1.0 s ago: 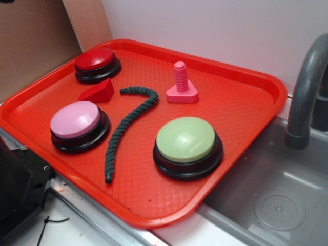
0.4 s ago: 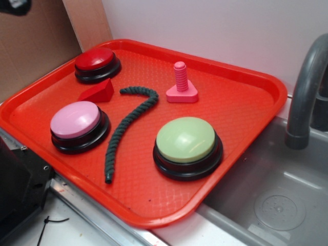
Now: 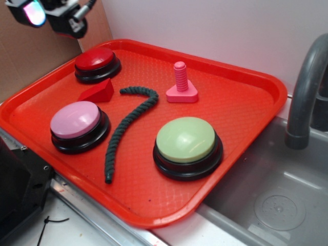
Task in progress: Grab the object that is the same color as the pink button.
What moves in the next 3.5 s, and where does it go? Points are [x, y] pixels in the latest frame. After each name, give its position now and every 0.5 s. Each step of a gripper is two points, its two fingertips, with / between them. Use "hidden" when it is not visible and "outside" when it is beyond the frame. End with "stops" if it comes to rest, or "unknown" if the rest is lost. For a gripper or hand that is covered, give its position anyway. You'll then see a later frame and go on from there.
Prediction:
pink toy bolt: [182, 86] [182, 86] [182, 86] [182, 86] [180, 86] [171, 78] [137, 40] [91, 2]
robot's right gripper: [44, 27]/[76, 35] [105, 48]/[141, 55] [153, 64]/[188, 71] [169, 78]/[203, 88] [177, 82]/[198, 88] [169, 80]/[186, 85] [133, 36]/[149, 40] outside

